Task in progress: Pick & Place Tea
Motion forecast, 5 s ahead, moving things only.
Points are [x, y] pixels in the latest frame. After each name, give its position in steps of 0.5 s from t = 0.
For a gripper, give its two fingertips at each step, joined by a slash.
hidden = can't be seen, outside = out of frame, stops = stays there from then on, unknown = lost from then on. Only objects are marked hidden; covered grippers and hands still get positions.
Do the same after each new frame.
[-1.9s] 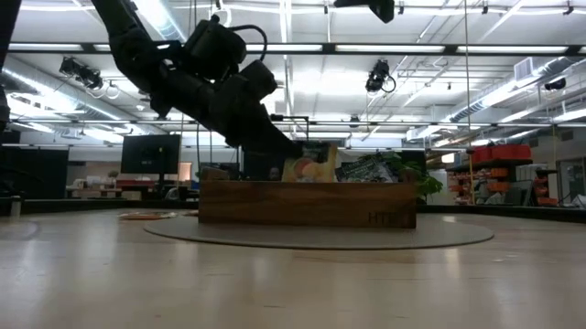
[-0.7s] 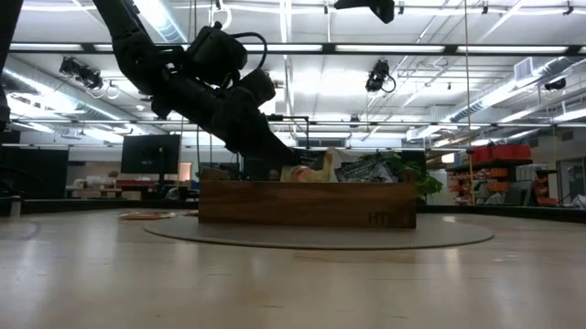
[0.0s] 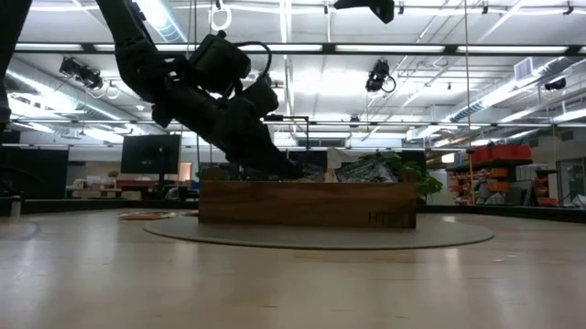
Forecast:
orange tea packet: [146, 216] [146, 216] [146, 216] [146, 216] [146, 216] [146, 216] [146, 215] [147, 212] [156, 187] [211, 90] [256, 32]
robot's left gripper: [297, 174]/[297, 174] [297, 176]/[298, 175] [299, 171]/[300, 169] [267, 141]/[275, 129] [147, 174]/[161, 169] [135, 210]/[156, 210] [132, 221]/[148, 222] [147, 222]/[148, 222] [163, 186]/[164, 186] [227, 59]/[227, 59] [262, 28]/[262, 28]
robot's right gripper: outside/[335, 7] outside/[335, 7] outside/[335, 7] outside/[335, 7] outside/[334, 7] outside/[334, 6] outside/[334, 6] outside/[334, 6] outside/[334, 6] [305, 3]/[311, 20] [284, 8]/[291, 26]

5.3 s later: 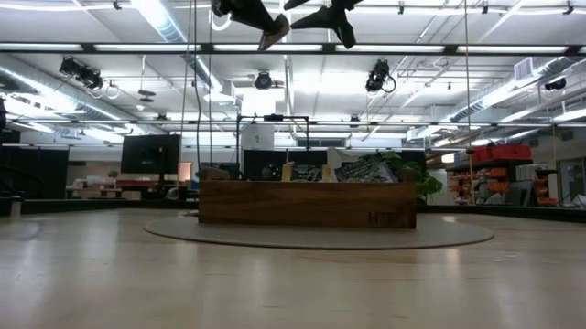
orange tea packet: [274, 33] [279, 27] [283, 29] [286, 34] hidden hidden hidden hidden hidden hidden [297, 5]
robot's left gripper: [276, 31]/[277, 31] [282, 17]/[282, 17] [282, 17]/[282, 17] outside outside outside outside outside outside outside outside
robot's right gripper: [285, 9]/[292, 27] [285, 9]/[292, 27] [289, 19]/[289, 20] [298, 23]/[298, 23] outside outside outside outside outside outside outside

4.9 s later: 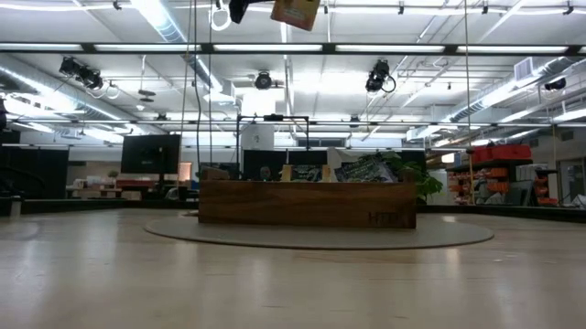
orange tea packet: [297, 5] [297, 5] [297, 5] [308, 23] [300, 76] [309, 130] [309, 157] [310, 175] [310, 185] stops
robot's left gripper: outside outside outside [282, 6]/outside [273, 13]/[276, 7] [273, 13]/[276, 7] [274, 13]/[276, 6] [274, 12]/[277, 5] [274, 12]/[277, 6] [252, 88]/[258, 82] [239, 160]/[261, 152]
robot's right gripper: outside outside outside [313, 11]/[313, 11] [307, 61]/[307, 61] [314, 113]/[314, 113] [313, 147]/[313, 147] [314, 157]/[314, 157] [311, 147]/[313, 152] [300, 42]/[302, 55] [299, 24]/[302, 39]

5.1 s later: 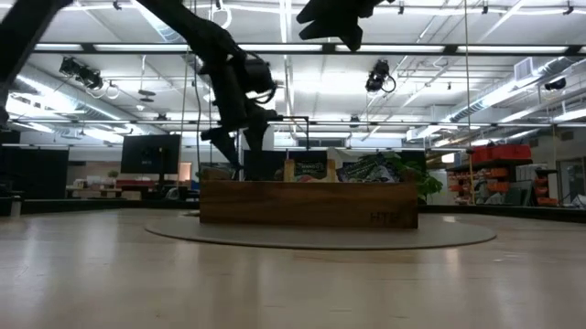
orange tea packet: hidden hidden hidden hidden hidden [268, 97] [289, 17] [293, 12] [297, 7] [299, 21] [301, 35]
robot's left gripper: [238, 166]/[259, 161] [233, 194]/[253, 193] [227, 214]/[246, 212] [232, 214]/[237, 214] [239, 191]/[239, 191] [269, 99]/[269, 99] [291, 29]/[292, 28] [298, 19]/[298, 19] [297, 20]/[297, 20] [268, 34]/[272, 31] [239, 32]/[244, 29]
robot's right gripper: [299, 22]/[301, 37] [299, 14]/[301, 31] [298, 17]/[301, 33] [298, 20]/[301, 35] [298, 23]/[301, 38] [292, 10]/[301, 22] outside/[307, 5] [297, 1]/[311, 13] [301, 6]/[302, 6] [316, 4]/[316, 4] [317, 41]/[317, 41]

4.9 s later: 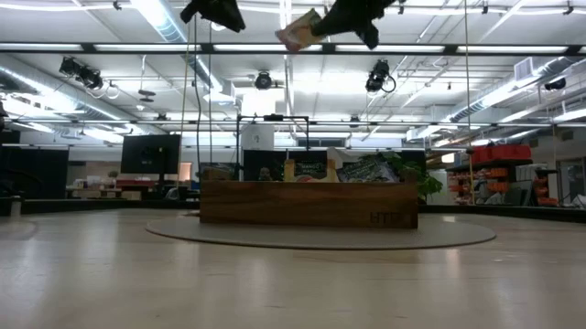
orange tea packet: [301, 31] [302, 61] [303, 121] [304, 153] [309, 159] [308, 167] [307, 179] [309, 189] [309, 194] stops
robot's left gripper: [241, 32]/[246, 29] [234, 38]/[238, 35] [225, 45]/[229, 43] stops
robot's right gripper: [316, 33]/[316, 33] [319, 56]/[319, 56] [319, 113]/[319, 113] [324, 149]/[324, 149] [327, 149]/[327, 149] [324, 158]/[324, 158] [324, 163]/[324, 164] [320, 142]/[320, 147] [302, 118]/[310, 124] [319, 167]/[330, 171] [321, 199]/[332, 201]

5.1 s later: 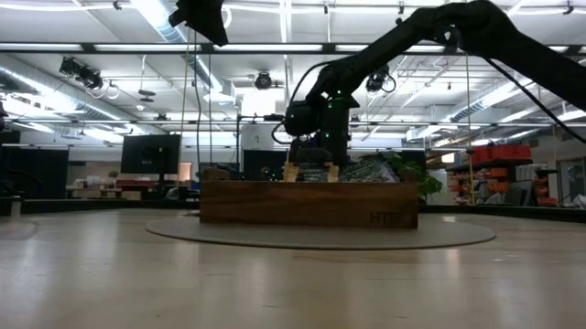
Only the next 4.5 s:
orange tea packet: hidden hidden hidden [319, 162] [293, 92] [273, 35] [271, 34] [270, 32] [271, 31] [278, 22]
robot's left gripper: [223, 47]/[227, 45] [223, 47]/[227, 45] [223, 47]/[227, 45] [223, 47]/[227, 45] [241, 33]/[246, 29] [252, 24]/[263, 3] [263, 30]/[277, 5] [264, 30]/[270, 18] [265, 26]/[265, 26] [268, 18]/[268, 18]
robot's right gripper: [323, 203]/[335, 205] [328, 214]/[337, 215] [332, 211]/[333, 211] [328, 165]/[328, 165] [294, 65]/[294, 65] [277, 41]/[277, 41] [274, 37]/[274, 37] [278, 42]/[278, 42] [278, 42]/[278, 42] outside

